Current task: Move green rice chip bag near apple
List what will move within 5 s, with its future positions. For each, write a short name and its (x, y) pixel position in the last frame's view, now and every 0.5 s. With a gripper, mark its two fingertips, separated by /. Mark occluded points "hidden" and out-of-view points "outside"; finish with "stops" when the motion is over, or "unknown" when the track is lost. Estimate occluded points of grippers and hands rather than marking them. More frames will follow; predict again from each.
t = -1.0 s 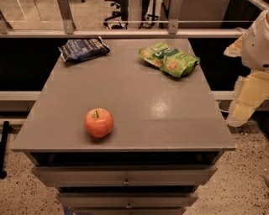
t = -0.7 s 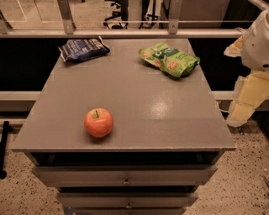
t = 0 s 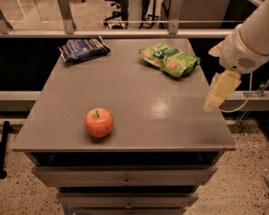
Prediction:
green rice chip bag: (169, 60) (169, 60) (169, 60) (169, 60) (168, 60) (166, 59) (162, 58) (149, 60) (132, 71) (117, 87) (112, 92)
robot gripper: (208, 109)/(209, 52) (195, 94)/(202, 45) (185, 81)/(201, 38) (176, 77)/(195, 41) (169, 74)/(183, 50) (166, 71)/(173, 57) (165, 68)/(170, 58) (154, 71)/(159, 59) (140, 82)/(145, 68) (124, 96)/(129, 83) (118, 102)/(123, 88)

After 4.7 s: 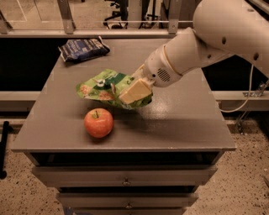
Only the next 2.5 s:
green rice chip bag: (115, 89) (111, 93) (111, 94) (111, 96) (113, 96) (116, 94)
robot gripper: (121, 100)/(126, 85) (117, 103)/(122, 89) (117, 105)/(121, 91) (119, 107)/(123, 91) (123, 110)/(127, 86) (133, 119)/(134, 74)

